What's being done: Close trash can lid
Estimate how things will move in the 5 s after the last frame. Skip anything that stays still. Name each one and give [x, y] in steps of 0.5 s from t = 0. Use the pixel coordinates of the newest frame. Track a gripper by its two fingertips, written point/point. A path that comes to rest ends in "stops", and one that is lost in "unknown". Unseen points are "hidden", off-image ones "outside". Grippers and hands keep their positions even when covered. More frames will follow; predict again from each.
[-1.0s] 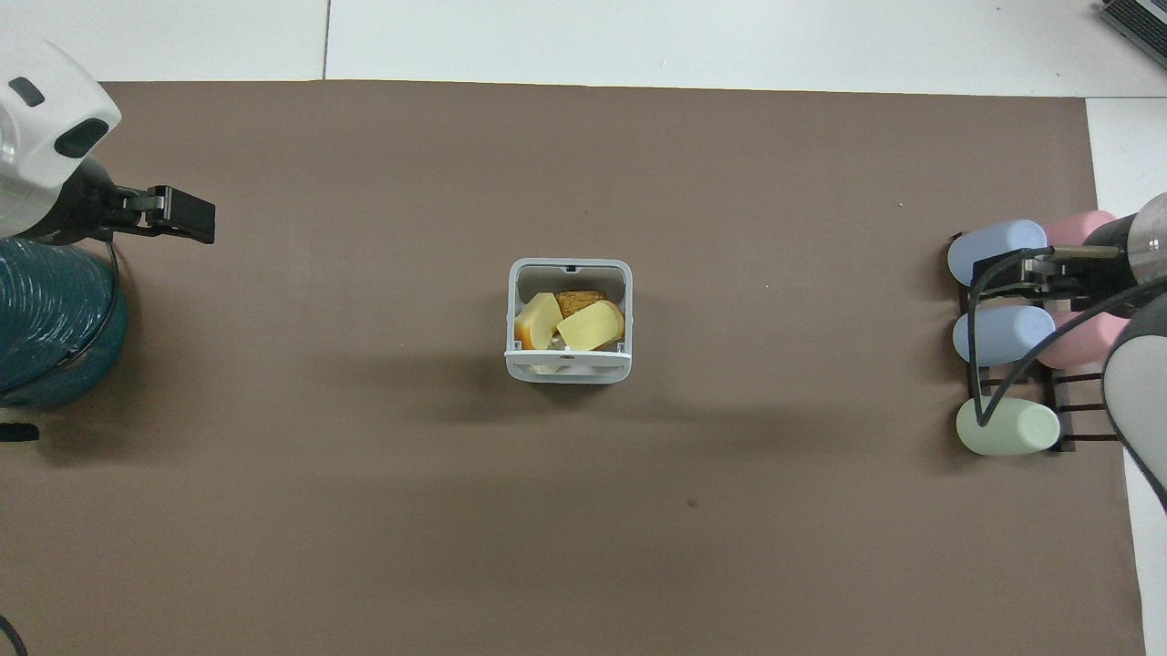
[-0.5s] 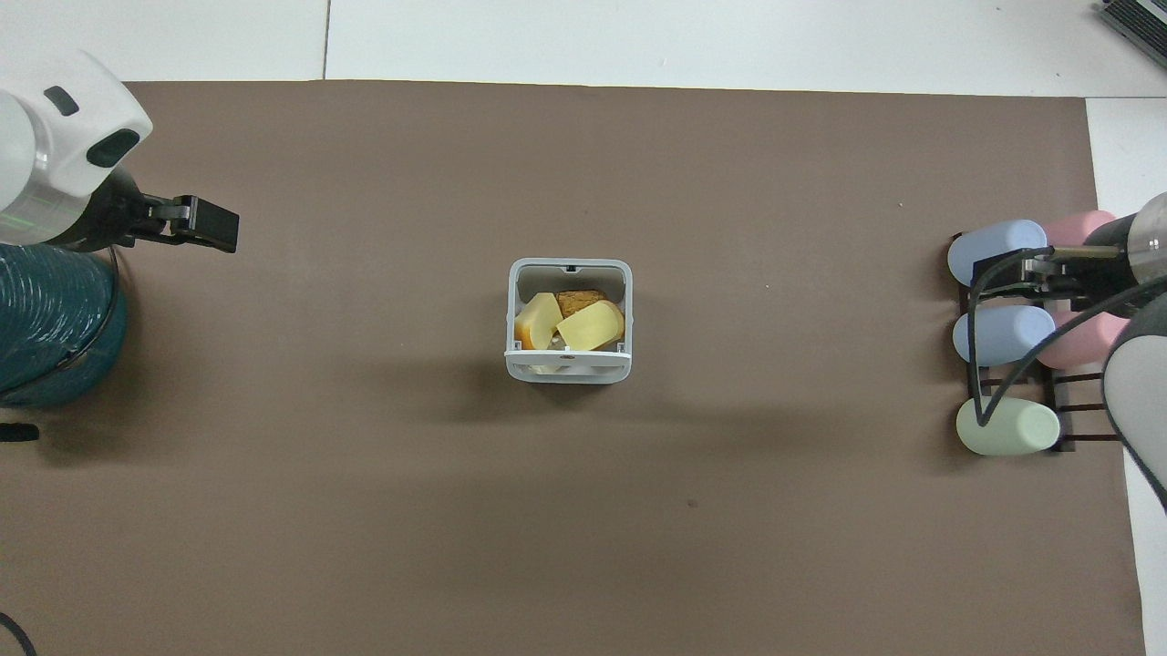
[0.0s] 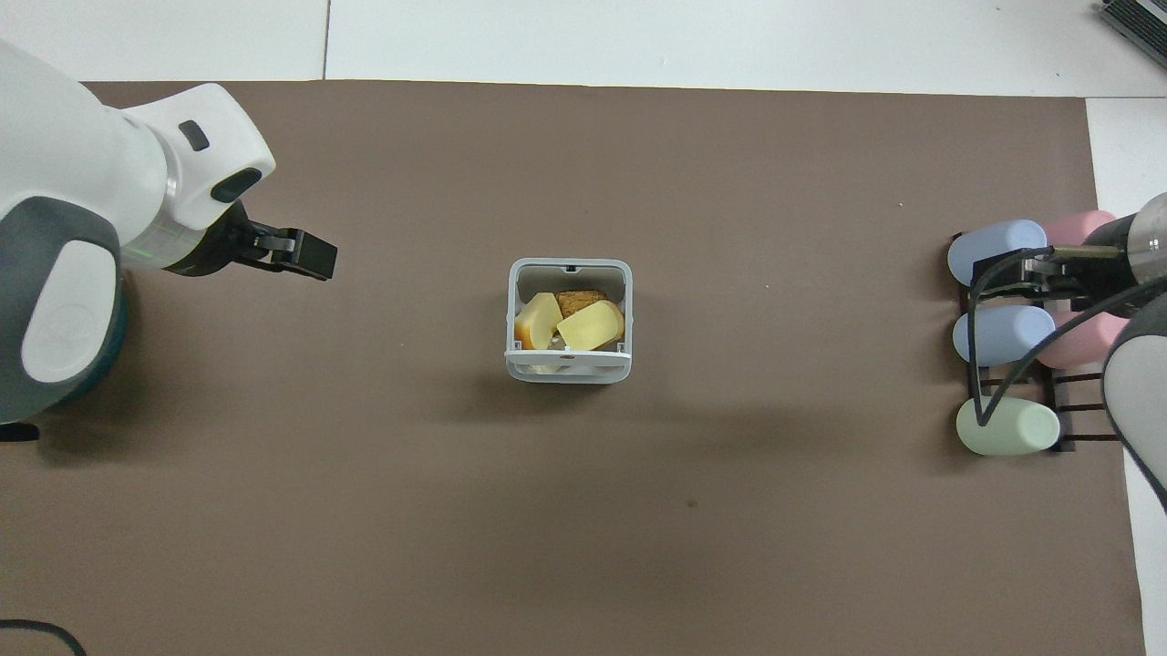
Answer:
white trash can lid: [567, 363] [567, 363] [567, 363] [567, 363] [569, 351] [569, 327] stops
left gripper: [336, 257]/[332, 268] [467, 331]/[465, 346] [573, 403]/[572, 417] [620, 403]/[620, 416] [629, 350]/[629, 361] [610, 305]/[612, 316] [614, 292]/[616, 303] [577, 263]/[579, 274] [579, 265]/[579, 275] [585, 269]/[585, 280] [595, 274]/[595, 285]

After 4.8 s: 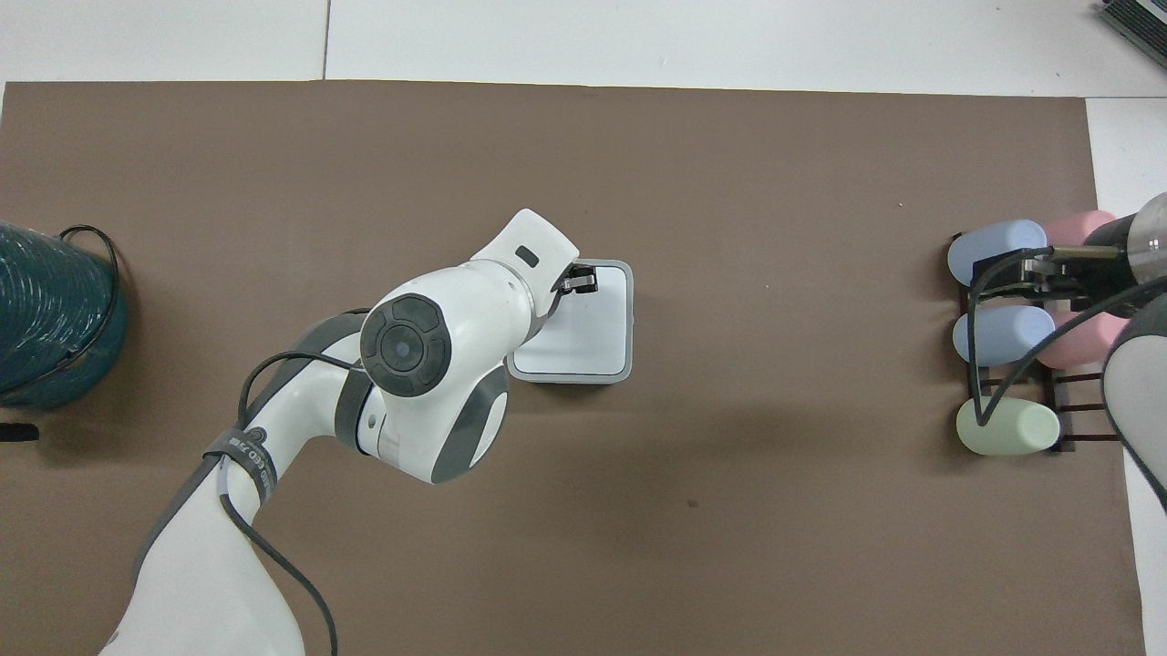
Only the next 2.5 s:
left gripper: [596, 275]/[596, 286] [592, 271]/[592, 282] [574, 258]/[574, 269] [451, 214]/[449, 228] [287, 211]/[282, 227] [219, 230]/[215, 244]

